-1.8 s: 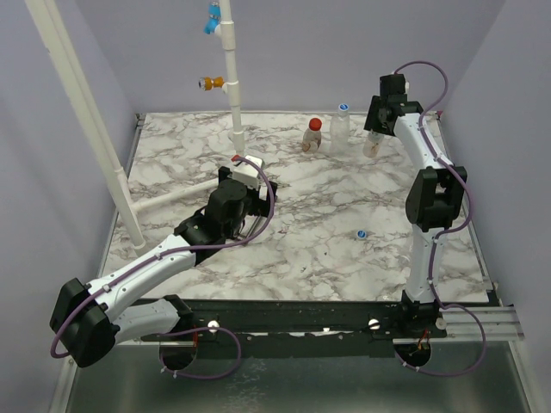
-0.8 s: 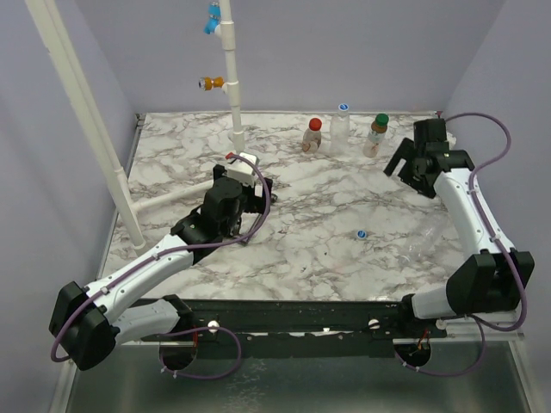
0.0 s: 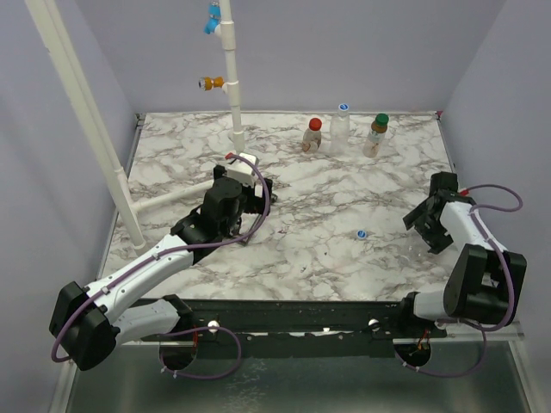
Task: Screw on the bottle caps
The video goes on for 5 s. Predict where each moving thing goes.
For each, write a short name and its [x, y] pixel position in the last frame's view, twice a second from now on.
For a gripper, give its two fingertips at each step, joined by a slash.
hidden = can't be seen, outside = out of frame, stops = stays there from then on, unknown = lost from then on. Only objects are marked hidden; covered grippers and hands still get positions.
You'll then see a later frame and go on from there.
clear plastic bottle: [424, 238] [403, 219] [348, 210] [307, 215] [307, 217] [304, 219] [294, 220] [294, 205] [293, 215] [293, 214] [292, 211]
robot's left gripper: [240, 181]/[271, 190] [259, 181]/[286, 198] [287, 205]/[293, 237] [283, 201]/[287, 230] [291, 190]/[295, 219] [297, 197]/[297, 211] [298, 210]/[299, 213] [300, 218]/[302, 221] [298, 228]/[300, 230] [297, 227]/[299, 230] [291, 203]/[306, 219]
robot's right gripper: [412, 230]/[431, 250] [394, 219]/[398, 222] [315, 212]/[318, 213] [305, 223]/[308, 224] [300, 221]/[302, 223] [299, 222]/[301, 224] [296, 198]/[313, 203] [316, 171]/[338, 172] [301, 176]/[323, 174] [304, 179]/[309, 178] [304, 177]/[310, 177]

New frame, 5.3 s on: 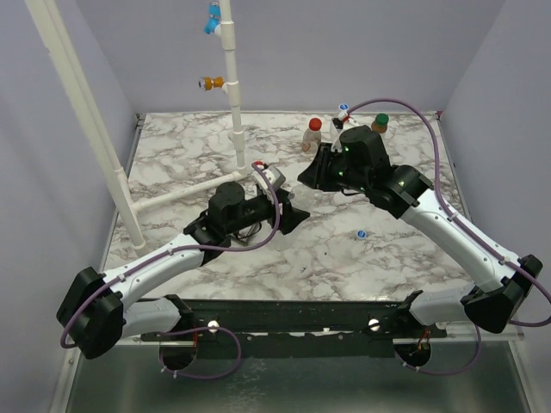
clear plastic bottle: [291, 207] [288, 203] [284, 200] [276, 202] [281, 203] [282, 205] [282, 207] [282, 211] [282, 216] stops
robot's left gripper: [295, 195]/[309, 212] [301, 198]/[310, 209] [287, 194]/[298, 203] [282, 196]/[293, 206] [288, 199]/[297, 211] [287, 199]/[296, 210] [292, 204]/[299, 218] [294, 209]/[299, 224] [296, 211]/[300, 227] stops
robot's right gripper: [302, 177]/[308, 177] [303, 175]/[313, 176] [330, 171]/[361, 181] [357, 233]/[375, 242] [356, 232]/[368, 238] [358, 233]/[364, 236] [340, 170]/[347, 172] [319, 181]/[324, 181] [318, 192]/[322, 191] [316, 199]/[319, 198] [315, 203]/[319, 202]

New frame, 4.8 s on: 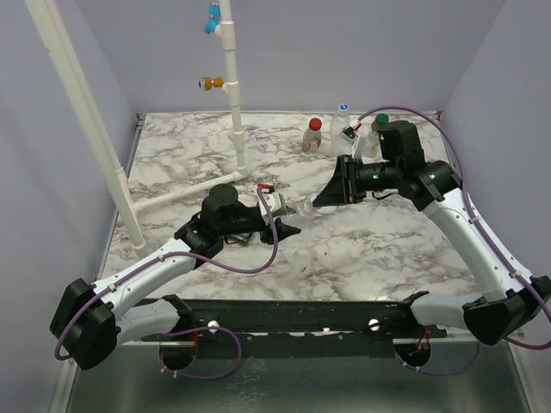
clear plastic bottle: [283, 217] [283, 219] [282, 219] [283, 217] [282, 216] [281, 215] [282, 213] [285, 206] [290, 199] [296, 196] [293, 200]
robot's left gripper: [297, 214]/[301, 229] [297, 217]/[301, 232] [298, 219]/[301, 233] [296, 217]/[301, 231] [291, 210]/[297, 224] [286, 205]/[293, 219] [283, 200]/[290, 213] [284, 196]/[292, 209] [292, 186]/[301, 198] [302, 184]/[312, 197] [303, 189]/[312, 201]
robot's right gripper: [315, 202]/[319, 202] [315, 205]/[319, 204] [313, 206]/[318, 205] [311, 205]/[316, 205] [307, 201]/[312, 202] [305, 200]/[311, 203] [303, 194]/[308, 199] [304, 188]/[309, 194] [303, 175]/[313, 185] [301, 164]/[324, 182] [313, 172]/[337, 178]

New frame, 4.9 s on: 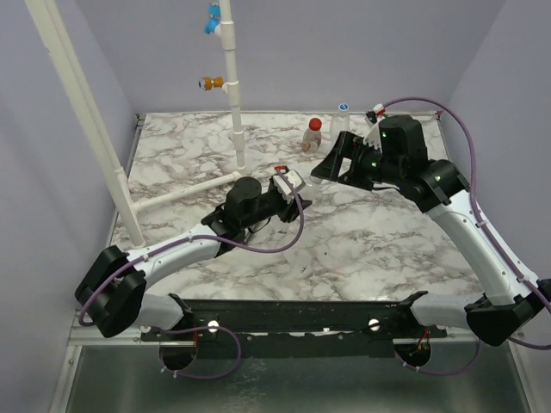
clear plastic bottle: [294, 198] [290, 209] [290, 211] [290, 211] [290, 211] [290, 211] [290, 211] [290, 211] [293, 215] [296, 223] [298, 226]
robot's left gripper: [303, 189]/[312, 202] [303, 201]/[309, 215] [302, 205]/[309, 219] [302, 206]/[308, 220] [301, 206]/[308, 220] [301, 206]/[308, 220] [301, 206]/[307, 219] [301, 206]/[307, 219] [302, 205]/[308, 219] [305, 212]/[309, 226] [308, 218]/[310, 231]
robot's right gripper: [313, 172]/[337, 178] [309, 186]/[324, 180] [309, 189]/[320, 183] [309, 189]/[318, 184] [310, 187]/[320, 182] [308, 188]/[318, 183] [308, 189]/[316, 185] [311, 189]/[315, 187] [310, 185]/[314, 183] [309, 190]/[313, 186] [309, 192]/[312, 187]

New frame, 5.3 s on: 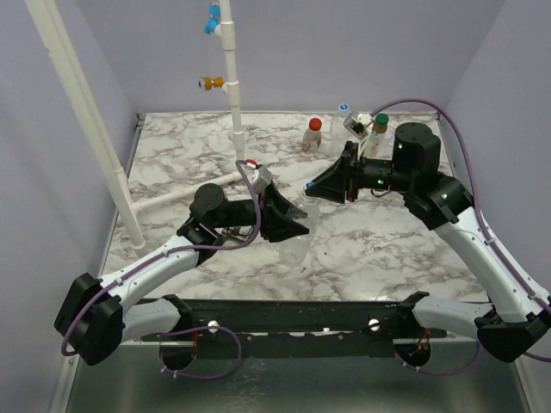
clear plastic bottle: [300, 228] [298, 224] [295, 217] [289, 202] [283, 188] [284, 187] [283, 186] [288, 193] [291, 210] [293, 219] [293, 219]
blue and white bottle cap: [309, 186] [307, 183] [306, 181] hidden hidden hidden hidden [301, 165] [303, 176] [303, 181] [302, 182]
robot's left gripper: [308, 217]/[309, 230] [308, 220]/[308, 232] [299, 201]/[305, 213] [290, 187]/[301, 197] [283, 181]/[295, 190] [283, 180]/[296, 189] [282, 176]/[296, 184] [290, 188]/[301, 198] [300, 207]/[306, 220] stops
robot's right gripper: [307, 189]/[309, 184] [306, 190]/[308, 185] [302, 180]/[305, 177] [300, 168]/[305, 167] [297, 162]/[303, 163] [298, 161]/[305, 163] [294, 165]/[313, 171] [302, 168]/[326, 164] [294, 185]/[312, 173] [299, 186]/[309, 176] [299, 184]/[304, 179]

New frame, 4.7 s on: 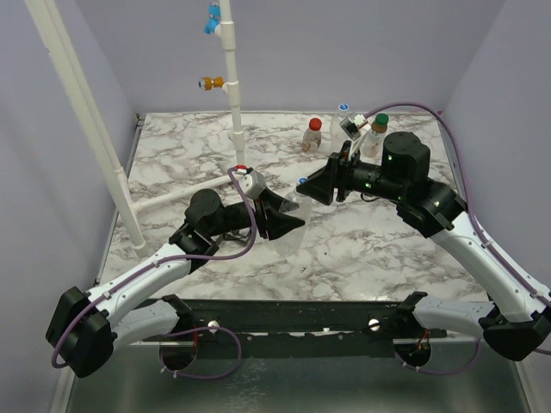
clear plastic bottle: [293, 219] [293, 219] [295, 208] [296, 193] [296, 186] [293, 184] [288, 194] [286, 199] stops
robot's left gripper: [300, 208]/[305, 221] [300, 208]/[305, 221] [300, 200]/[307, 210] [297, 186]/[309, 194] [295, 180]/[309, 187] [296, 174]/[309, 180] [291, 185]/[302, 195] [290, 191]/[300, 202] [289, 193]/[300, 204] [292, 191]/[303, 201] [294, 189]/[304, 199]
robot's right gripper: [299, 185]/[308, 177] [298, 184]/[303, 180] [303, 176]/[309, 174] [302, 162]/[310, 163] [304, 156]/[312, 158] [300, 150]/[308, 151] [295, 165]/[303, 165] [294, 173]/[302, 172] [292, 175]/[300, 174] [293, 172]/[304, 171] [284, 173]/[306, 171]

